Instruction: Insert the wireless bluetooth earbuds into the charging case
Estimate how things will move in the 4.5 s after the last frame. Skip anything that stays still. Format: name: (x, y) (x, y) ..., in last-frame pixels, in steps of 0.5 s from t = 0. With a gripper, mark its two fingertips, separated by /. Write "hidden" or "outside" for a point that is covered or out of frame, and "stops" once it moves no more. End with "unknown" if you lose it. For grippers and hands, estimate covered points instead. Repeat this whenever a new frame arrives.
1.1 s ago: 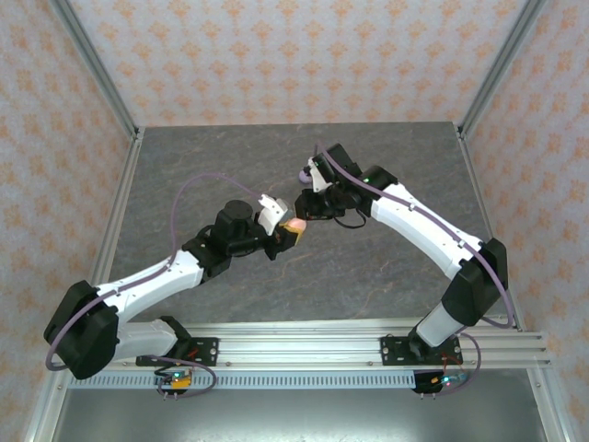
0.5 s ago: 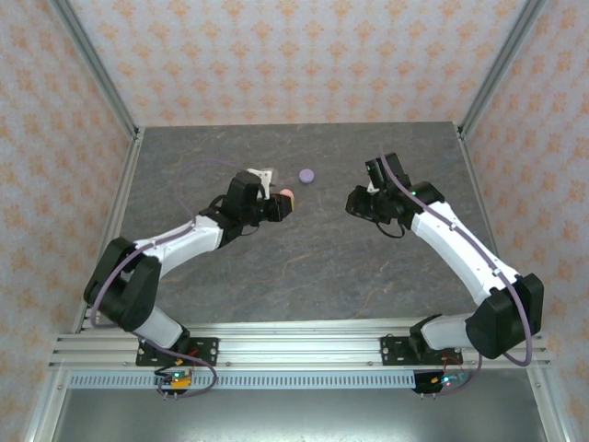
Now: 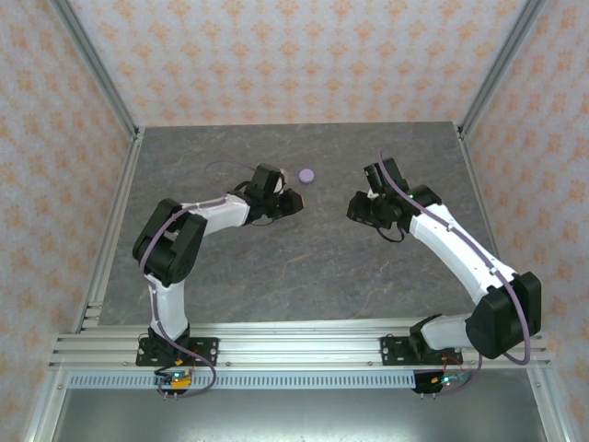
robot's left gripper: (297, 207)/(301, 205) (306, 201)/(310, 199) (306, 208)/(311, 206) (303, 209)/(315, 205) (285, 208)/(303, 206) (249, 204)/(269, 204) (197, 204)/(223, 204) (166, 203)/(201, 199) (173, 203)/(206, 200) (177, 204)/(209, 201)
robot's right gripper: (353, 212)/(361, 214) (353, 213)/(362, 215) (353, 213)/(362, 215) (353, 213)/(362, 215) (357, 212)/(366, 214) (384, 214)/(394, 216) (418, 209)/(431, 213) (429, 208)/(454, 220) (427, 208)/(452, 223) (420, 199)/(446, 213)

